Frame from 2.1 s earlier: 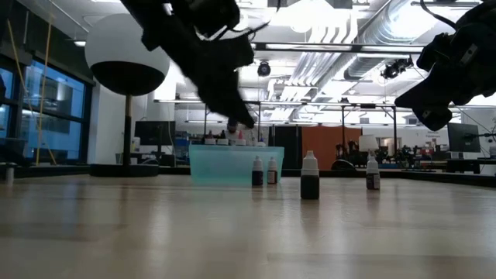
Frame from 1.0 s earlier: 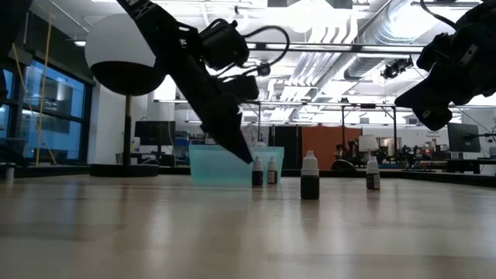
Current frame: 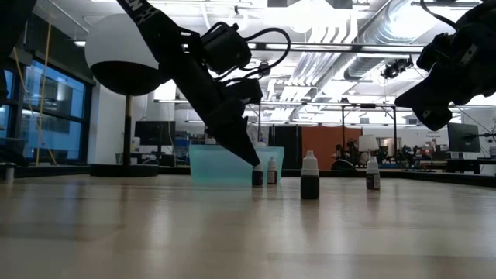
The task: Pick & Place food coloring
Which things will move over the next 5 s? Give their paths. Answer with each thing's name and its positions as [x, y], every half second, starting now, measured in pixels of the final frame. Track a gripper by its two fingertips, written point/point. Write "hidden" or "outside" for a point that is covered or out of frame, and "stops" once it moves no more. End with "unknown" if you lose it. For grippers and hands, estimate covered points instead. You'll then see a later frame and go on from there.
robot's left gripper: [256, 164]/[258, 164] [259, 161]/[261, 162] [258, 162]/[261, 162] [257, 165]/[260, 166] [258, 170]/[261, 171] [259, 170]/[261, 170] [265, 164]/[266, 164] [260, 167]/[261, 167] [260, 167]/[261, 167] [264, 161]/[264, 161] [265, 154]/[265, 154]

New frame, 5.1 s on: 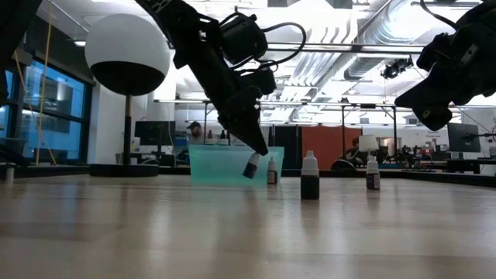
blue food coloring bottle: [252, 166] [257, 175] [254, 180] stops
robot's left gripper: [265, 154]/[265, 154] [267, 147]/[267, 147] [256, 151]/[256, 151] [247, 156]/[248, 156] [243, 159]/[250, 155] [236, 165]/[248, 161] [245, 168]/[258, 166] [241, 172]/[255, 171] [241, 185]/[255, 184] [243, 185]/[255, 185] [247, 186]/[251, 185]

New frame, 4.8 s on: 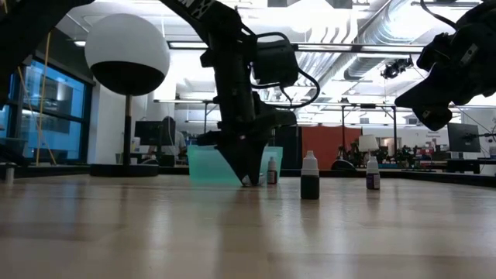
blue food coloring bottle: [253, 180] [247, 178] [248, 147] [249, 116] [250, 85] [251, 83] [253, 80] [254, 88] [252, 111] [250, 134] [233, 142]
robot's left gripper: [246, 186]/[252, 185] [241, 181]/[245, 181] [235, 117]/[238, 114] [225, 85]/[227, 81] [241, 89]/[242, 86] [224, 98]/[224, 97] [221, 104]/[223, 102] [244, 89]/[248, 85] [252, 106]/[256, 102] [243, 135]/[246, 133] [226, 142]/[228, 142]

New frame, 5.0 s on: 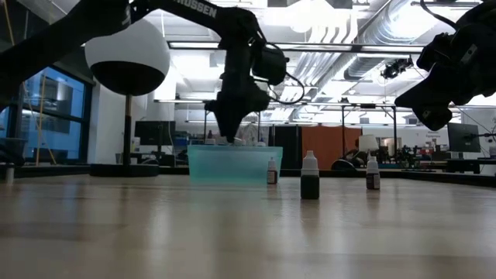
blue food coloring bottle: [233, 142] [217, 149] [215, 152] [214, 153] [204, 175] stops
robot's left gripper: [226, 142]/[228, 142] [211, 149]/[212, 149] [211, 149]/[212, 149] [211, 149]/[212, 149] [210, 149]/[212, 149] [243, 128]/[247, 126] [278, 49]/[282, 40] outside outside [159, 56]/[157, 44] [139, 63]/[135, 51]

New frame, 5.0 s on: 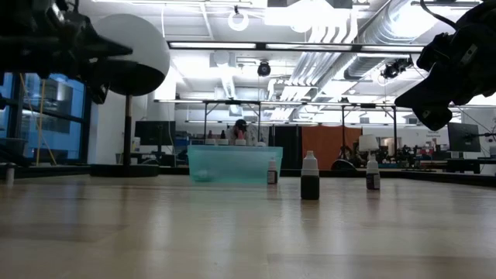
robot's left gripper: [139, 63]/[135, 51] [131, 76]/[126, 66] stops
robot's right gripper: [396, 104]/[396, 104] [396, 104]/[396, 104] [396, 104]/[396, 104] [392, 97]/[392, 97] [386, 32]/[386, 32] [365, 3]/[365, 3] [370, 29]/[370, 29] [333, 115]/[333, 115] [320, 133]/[308, 142] [319, 147]/[307, 156] [312, 153]/[301, 162]

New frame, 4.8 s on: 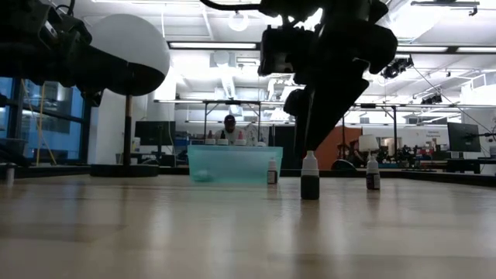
dark green food coloring bottle: [310, 177] [310, 177] [310, 177] [310, 177] [310, 177] [309, 177] [294, 151] [257, 86] [233, 54] [237, 73] [234, 132]
robot's right gripper: [311, 148]/[299, 156] [317, 164]/[305, 171] [313, 162]/[302, 169] [312, 163]/[303, 168] [315, 166]/[306, 171] [313, 171]/[307, 174] [310, 168]/[307, 170] [265, 86]/[265, 92] [233, 48]/[235, 51] [235, 69]/[237, 71] [231, 127]/[234, 128]

